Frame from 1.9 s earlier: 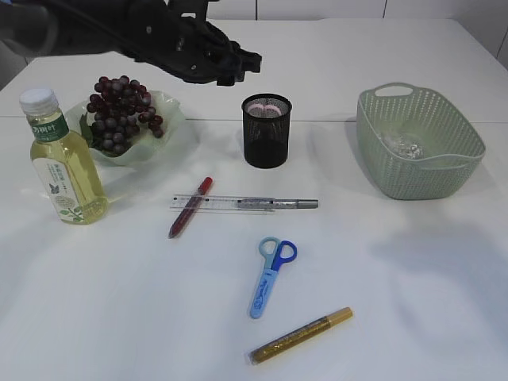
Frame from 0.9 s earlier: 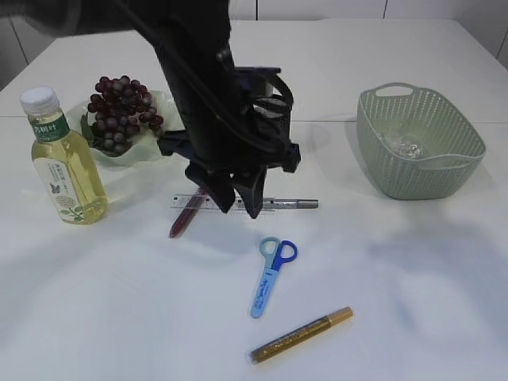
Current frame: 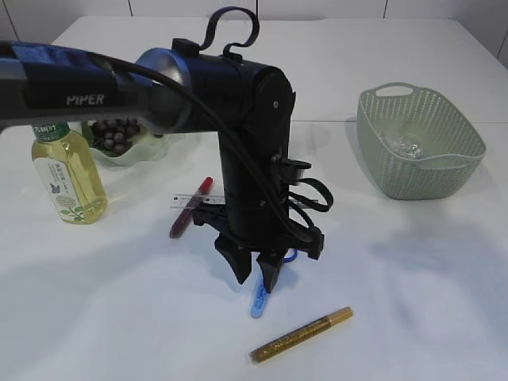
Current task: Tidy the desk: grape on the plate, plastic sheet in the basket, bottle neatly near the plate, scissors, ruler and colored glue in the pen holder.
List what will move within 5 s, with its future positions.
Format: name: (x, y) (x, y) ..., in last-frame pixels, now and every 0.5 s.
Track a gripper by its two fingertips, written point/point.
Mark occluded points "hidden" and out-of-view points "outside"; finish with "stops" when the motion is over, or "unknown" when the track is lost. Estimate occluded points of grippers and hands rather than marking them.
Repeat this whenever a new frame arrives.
robot's left gripper: (248, 279)/(270, 287) (249, 294)/(270, 302) (256, 300)/(277, 307) (256, 301)/(277, 309) (256, 299)/(277, 307) (258, 290)/(277, 297) (262, 292)/(282, 301) (265, 294)/(277, 299) (260, 291)/(270, 296) (255, 295)/(265, 301) (265, 299)/(275, 305)

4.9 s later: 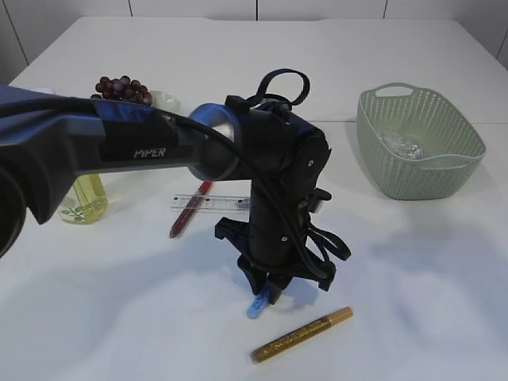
blue scissors: (275, 277) (278, 278) (276, 282) (272, 282) (269, 270) (264, 242) (263, 215) (262, 187) (262, 165) (262, 150) (266, 140)
robot's left gripper: (261, 298)/(271, 303) (265, 300)/(276, 305) (265, 298)/(276, 304) (259, 299)/(270, 305) (260, 285)/(271, 291) (255, 255)/(266, 260) (255, 230)/(266, 235) (253, 194)/(265, 199) (253, 170)/(266, 174) (251, 157)/(264, 161) (256, 143)/(269, 147)
robot's right gripper: outside outside outside outside outside (506, 168)/outside (475, 185)/outside (416, 140)/(449, 149) (377, 101)/(406, 116) (330, 80)/(352, 99) (316, 70)/(335, 90)

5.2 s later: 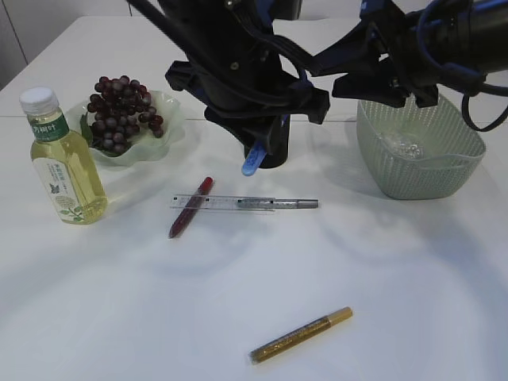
blue scissors: (268, 137) (268, 134) (271, 131) (277, 123) (288, 109) (294, 99) (297, 95) (295, 90) stops
robot's left gripper: (257, 141)/(271, 144) (257, 139)/(270, 143) (260, 136)/(274, 139) (267, 130)/(280, 133) (279, 115)/(293, 118) (287, 106)/(300, 109) (290, 101)/(304, 104) (290, 98)/(304, 100) (290, 98)/(304, 100) (290, 100)/(311, 103) (287, 105)/(310, 108)
robot's right gripper: (313, 69)/(331, 89) (310, 62)/(332, 87) (292, 57)/(317, 88) (285, 57)/(309, 87) (280, 45)/(302, 79) (280, 42)/(301, 77) (285, 52)/(293, 67) (289, 57)/(293, 63) stops

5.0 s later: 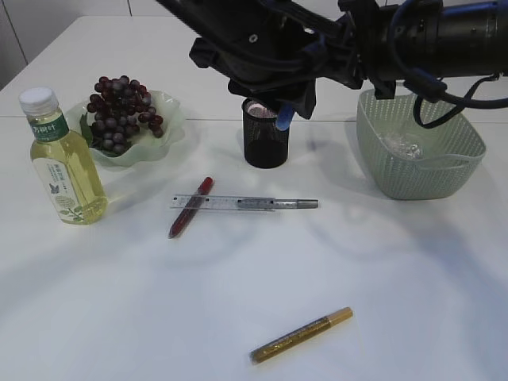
blue scissors: (297, 87) (298, 90) (307, 94) (350, 79) (347, 63) (310, 44) (283, 34) (276, 49) (268, 59) (265, 119) (263, 128)
robot's left gripper: (286, 106)/(309, 110) (276, 100)/(300, 103) (252, 73)/(277, 77) (259, 71)/(283, 75) (238, 57)/(260, 65) (204, 31)/(225, 42) (197, 24)/(217, 36) (196, 22)/(216, 34) (195, 20)/(216, 33) (191, 17)/(212, 29) (191, 16)/(211, 29)
robot's right gripper: (287, 55)/(291, 61) (288, 67)/(291, 72) (293, 79)/(298, 83) (331, 86)/(336, 86) (343, 34)/(349, 33) (276, 19)/(282, 18) (276, 24)/(282, 24) (268, 42)/(273, 41) (260, 50)/(266, 49) (250, 68)/(267, 65) (234, 60)/(252, 57)

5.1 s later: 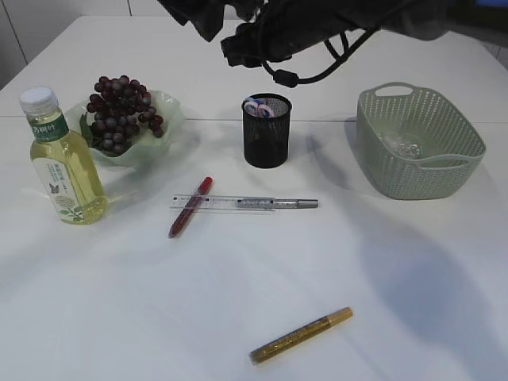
robot's left gripper: (191, 16)/(211, 29) (208, 16)/(228, 30) outside outside outside outside outside outside stops
robot's right gripper: (230, 59)/(249, 55) (241, 98)/(259, 94) (258, 110)/(287, 105) (235, 100)/(267, 94) (187, 126)/(217, 111) (193, 147)/(215, 125) (212, 189)/(222, 163) (208, 186)/(215, 165) (221, 188)/(228, 169) (207, 192)/(218, 170) (206, 192)/(217, 168)

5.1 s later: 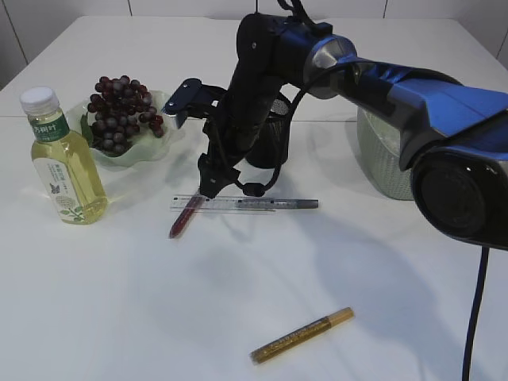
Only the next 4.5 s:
clear plastic ruler: (223, 203) (223, 203) (223, 203) (223, 203) (223, 203) (223, 203) (223, 204) (224, 204) (224, 204) (219, 189)
robot's right gripper: (207, 192)/(217, 168) (208, 198)/(217, 173) (213, 217)/(221, 193) (214, 217)/(222, 192) (214, 216)/(221, 191) (214, 215)/(221, 192) (215, 215)/(221, 196) (214, 216)/(220, 198) (215, 214)/(219, 200) (212, 204)/(216, 190)

